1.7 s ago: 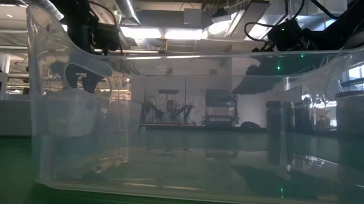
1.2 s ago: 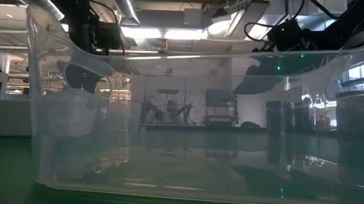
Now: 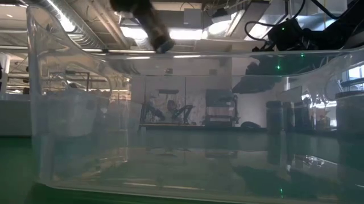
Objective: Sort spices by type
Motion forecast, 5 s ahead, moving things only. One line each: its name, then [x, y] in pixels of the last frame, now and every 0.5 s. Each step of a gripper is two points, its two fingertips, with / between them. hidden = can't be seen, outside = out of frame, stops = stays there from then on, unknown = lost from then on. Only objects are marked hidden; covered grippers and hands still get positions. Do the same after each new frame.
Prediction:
robot's left gripper: [148, 19]/[149, 9] outside outside outside outside outside outside outside [93, 22]/[106, 18] [98, 45]/[112, 51] [95, 68]/[109, 72]
robot's right gripper: [233, 91]/[241, 93] [234, 93]/[241, 95] [233, 91]/[240, 94] [234, 94]/[242, 97] [236, 97]/[245, 99] [237, 98]/[245, 100] [237, 98]/[245, 100] [236, 97]/[244, 100] [236, 97]/[244, 100] [236, 97]/[244, 100] [240, 103]/[247, 104]

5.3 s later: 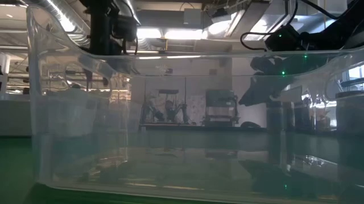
brown spice jar with dark cap: hidden hidden hidden hidden [122, 65] [96, 22] hidden hidden hidden hidden hidden
robot's left gripper: [90, 81]/[105, 85] [86, 96]/[101, 100] [91, 99]/[105, 102] [98, 97]/[108, 99] [121, 60]/[129, 57] [106, 10]/outside outside outside outside outside [78, 8]/outside

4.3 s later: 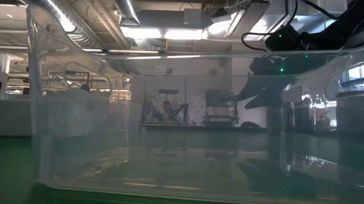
dark spice jar with black cap: [275, 117] [275, 117] [275, 117] [275, 117] [275, 117] [275, 117] [263, 113] [245, 105] [226, 97] [206, 96] [186, 96]
robot's left gripper: outside outside [117, 35]/[102, 22] [132, 68]/[131, 60] [136, 72]/[139, 70] stops
robot's right gripper: [237, 99]/[247, 107] [237, 99]/[245, 108] [232, 90]/[238, 98] [243, 80]/[254, 79] [263, 92]/[279, 90] [270, 105]/[286, 102] [269, 111]/[283, 109] [259, 109]/[268, 108] [230, 93]/[237, 95] [206, 77]/[212, 80] [188, 86]/[193, 88]

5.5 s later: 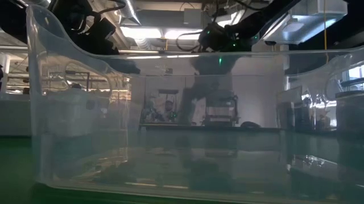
dark spice jar with black cap: [187, 107] [187, 113] [187, 114] [187, 114] [187, 114] [187, 114] [187, 114] [175, 103] [155, 83] hidden hidden
robot's left gripper: [137, 71]/[139, 71] [137, 71]/[139, 71] [139, 69]/[143, 67] [156, 80]/[160, 76] [165, 81]/[169, 78] [183, 84]/[187, 80] [188, 104]/[194, 103] [191, 103]/[194, 102] [161, 73]/[165, 72] [130, 89]/[136, 90] [123, 97]/[130, 97]
robot's right gripper: [188, 100]/[192, 102] [189, 98]/[195, 101] [218, 103]/[219, 104] [219, 111]/[222, 111] [220, 111]/[222, 111] [219, 110]/[222, 110] [219, 110]/[222, 110] [220, 111]/[223, 111] [220, 112]/[224, 111] [218, 110]/[223, 110] [216, 110]/[220, 109]

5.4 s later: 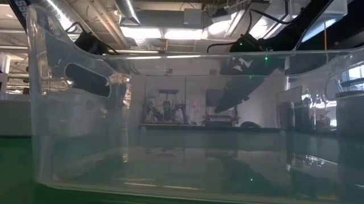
robot's left gripper: [110, 103]/[119, 105] [108, 103]/[119, 106] [121, 75]/[131, 73] [147, 73]/[153, 69] [153, 76]/[158, 71] [158, 65]/[161, 57] [158, 62]/[162, 54] [158, 62]/[162, 54] [158, 62]/[162, 54] [160, 60]/[162, 51] [197, 58]/[200, 44]
robot's right gripper: [216, 112]/[221, 111] [216, 112]/[221, 112] [215, 110]/[221, 110] [230, 74]/[232, 80] [290, 51]/[302, 69] outside outside outside outside outside [297, 119]/[292, 115]

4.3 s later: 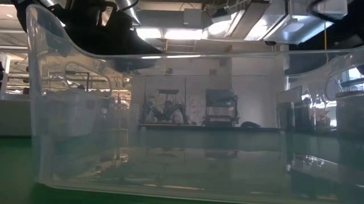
green spice jar with black cap: hidden hidden [266, 97] [249, 88] [232, 79] [215, 70] [190, 38] [193, 28] [195, 19] [196, 31] [199, 79]
robot's left gripper: [158, 62]/[161, 54] [176, 57]/[178, 45] [216, 65]/[222, 49] [238, 76]/[244, 63] [240, 81]/[243, 75] [207, 66]/[206, 61] [185, 40]/[185, 33] [184, 23]/[185, 14] [184, 16]/[185, 7] [183, 39]/[186, 26] [161, 79]/[165, 75]
robot's right gripper: outside [321, 120]/[316, 118] [285, 113]/[280, 109] [267, 103]/[263, 99] [263, 101]/[259, 97] [287, 84]/[275, 79] [223, 71]/[224, 78] [206, 22]/[208, 33] [196, 3]/[195, 11] [192, 16]/[193, 21] [200, 81]/[201, 81]

